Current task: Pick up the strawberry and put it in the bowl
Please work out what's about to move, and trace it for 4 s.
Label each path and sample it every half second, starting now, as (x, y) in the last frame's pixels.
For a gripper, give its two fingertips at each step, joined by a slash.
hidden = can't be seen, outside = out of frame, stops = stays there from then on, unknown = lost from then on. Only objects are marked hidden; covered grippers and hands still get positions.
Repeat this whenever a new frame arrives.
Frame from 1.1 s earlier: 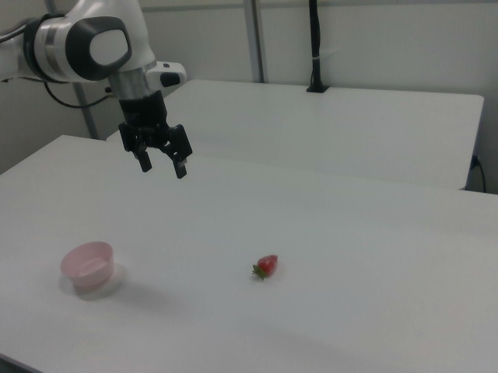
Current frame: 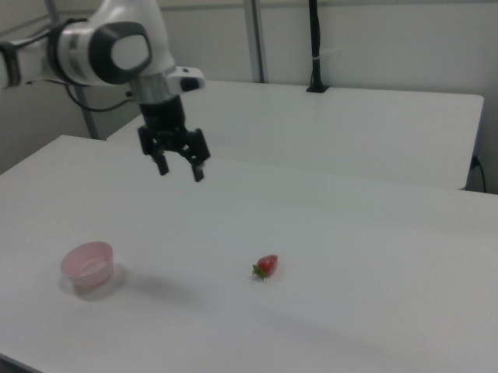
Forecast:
red strawberry: (265, 267) (265, 267) (265, 267) (265, 267) (254, 263) (200, 245) (145, 226) (110, 230) (96, 259)
gripper: (202, 180)/(170, 175) (257, 209)/(224, 204) (276, 245)/(246, 240) (285, 268)/(259, 265) (276, 273)/(259, 271) (275, 244)/(259, 243) (182, 207)/(165, 207) (96, 243)/(77, 245) (104, 240)/(66, 241)

